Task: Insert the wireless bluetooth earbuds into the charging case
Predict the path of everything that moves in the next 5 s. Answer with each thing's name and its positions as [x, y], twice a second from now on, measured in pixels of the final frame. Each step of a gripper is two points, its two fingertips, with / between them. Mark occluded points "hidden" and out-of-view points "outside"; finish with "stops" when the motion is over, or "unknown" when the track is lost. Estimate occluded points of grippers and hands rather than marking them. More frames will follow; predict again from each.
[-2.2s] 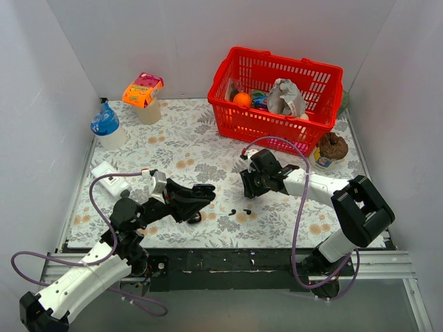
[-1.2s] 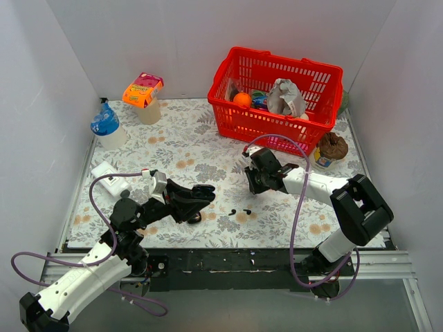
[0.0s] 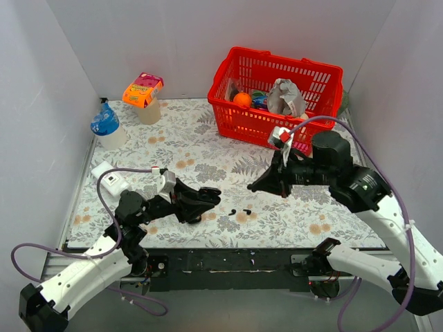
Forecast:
black oval charging case: [210, 194] [221, 197] [225, 201] [225, 204] [224, 205] [224, 204] [224, 203] [225, 204] [224, 205] [223, 201] [216, 185]
robot's left gripper: [212, 197]/[214, 204] [225, 202]/[225, 208] [228, 208]/[227, 215] [229, 210]/[228, 217] [229, 210]/[228, 217] [229, 210]/[228, 218] [229, 209]/[228, 216] [227, 209]/[227, 216] [227, 208]/[226, 215] [228, 205]/[228, 212] [214, 191]/[219, 191]
robot's right gripper: [252, 185]/[252, 185] [245, 208]/[245, 208] [233, 205]/[233, 205] [231, 205]/[231, 205] [233, 207]/[233, 207] [229, 209]/[229, 209] [230, 210]/[233, 202] [238, 185]/[238, 183] [229, 195]/[229, 193] [234, 194]/[236, 191] [255, 208]/[257, 207]

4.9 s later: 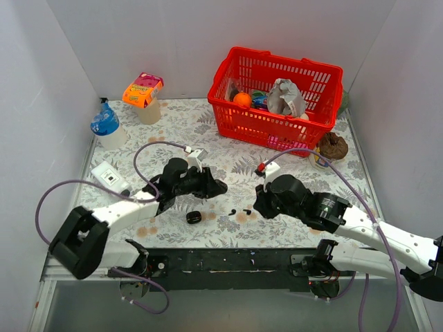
black oval charging case: [219, 186] [206, 180] [205, 182] [204, 182] [204, 182] [204, 182] [204, 182] [204, 182] [204, 182] [204, 182] hidden
black charging case with gold trim: [194, 217] [194, 217] [194, 217] [194, 217] [194, 217] [194, 217] [195, 217] [202, 213] [206, 210] stops
robot's left gripper: [220, 190]/[224, 190] [207, 184]/[212, 184] [197, 183]/[208, 181] [179, 187]/[197, 175] [175, 222]/[195, 207] [177, 224]/[185, 217] [178, 225]/[179, 224] [193, 219]/[195, 218] [199, 219]/[201, 217] [191, 209]/[215, 205] [194, 202]/[218, 209]
robot's right gripper: [254, 205]/[256, 204] [259, 218]/[261, 217] [259, 217]/[261, 216] [259, 218]/[261, 217] [254, 219]/[256, 217] [254, 220]/[255, 220] [255, 221]/[255, 221] [255, 221]/[255, 221] [255, 221]/[255, 221] stops

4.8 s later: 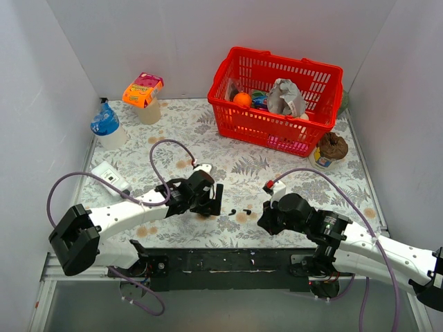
robot's left gripper: [195, 205]/[219, 208] [192, 204]/[215, 211] [196, 206]/[217, 214] [196, 207]/[215, 214] [194, 206]/[212, 214] [199, 209]/[212, 214] [200, 208]/[216, 212] [201, 207]/[219, 211] [198, 207]/[219, 212] [202, 209]/[216, 213] [202, 212]/[216, 217]

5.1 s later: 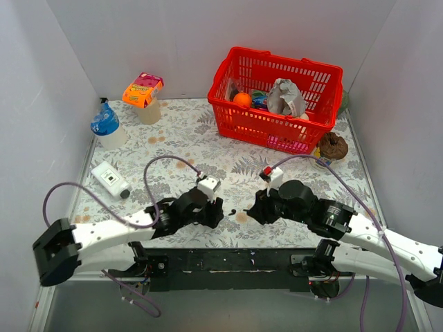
black charging case with gold trim: hidden [218, 203] [221, 199] [221, 199] [221, 199] [221, 199] [221, 199] [221, 199] [225, 196] [231, 196] [236, 204]
robot's left gripper: [210, 208]/[223, 215] [217, 196]/[226, 209] [220, 189]/[229, 205] [220, 191]/[229, 206] [220, 191]/[228, 207] [220, 191]/[229, 207] [219, 191]/[228, 206] [219, 191]/[228, 206] [220, 188]/[231, 204] [210, 182]/[229, 205] [231, 196]/[235, 220]
robot's right gripper: [247, 212]/[253, 208] [226, 196]/[238, 188] [217, 196]/[229, 187] [219, 195]/[231, 187] [224, 193]/[237, 185] [224, 191]/[231, 186] [225, 193]/[231, 189] [226, 192]/[228, 191] [230, 189]/[230, 189] [238, 183]/[238, 183] [235, 190]/[235, 190]

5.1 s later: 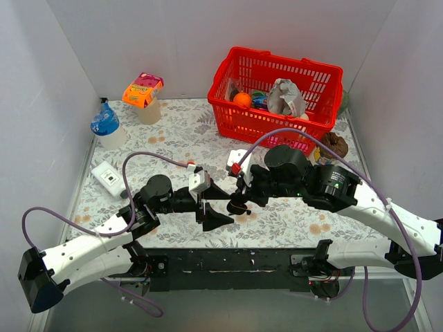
black charging case with gold trim: [237, 206] [237, 203] [241, 197] [242, 194] [242, 193] [242, 191] [242, 189] [238, 191] [227, 199] [210, 209] [203, 203]
robot's left gripper: [231, 198]/[234, 221] [236, 201]/[237, 223] [231, 190]/[238, 214] [235, 182]/[246, 202] [236, 181]/[246, 202] [243, 187]/[250, 202] [246, 192]/[249, 199] [246, 194]/[248, 199] [234, 204]/[235, 211] [214, 212]/[214, 220] [212, 205]/[213, 212]
robot's right gripper: [235, 193]/[235, 193] [235, 190]/[235, 190] [240, 183]/[240, 183] [242, 181]/[242, 181] [242, 181]/[242, 181] [241, 181]/[241, 181] [241, 181]/[241, 181] [241, 180]/[241, 180] [248, 172]/[260, 159] [252, 201]/[264, 193] [249, 206]/[261, 200]

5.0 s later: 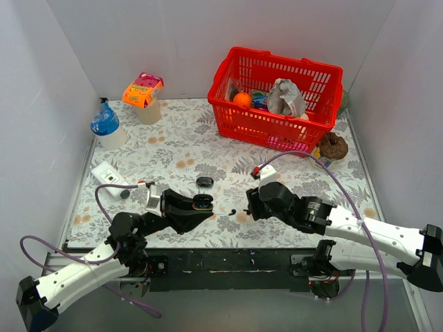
robot's right gripper: [249, 206]/[261, 199] [250, 205]/[260, 201] [258, 208]/[259, 207] [251, 215]/[251, 215] [250, 212]/[250, 212] [248, 202]/[248, 202] [243, 198]/[254, 197] [240, 204]/[250, 205] [239, 204]/[247, 204] [241, 204]/[244, 204] [242, 202]/[248, 201]

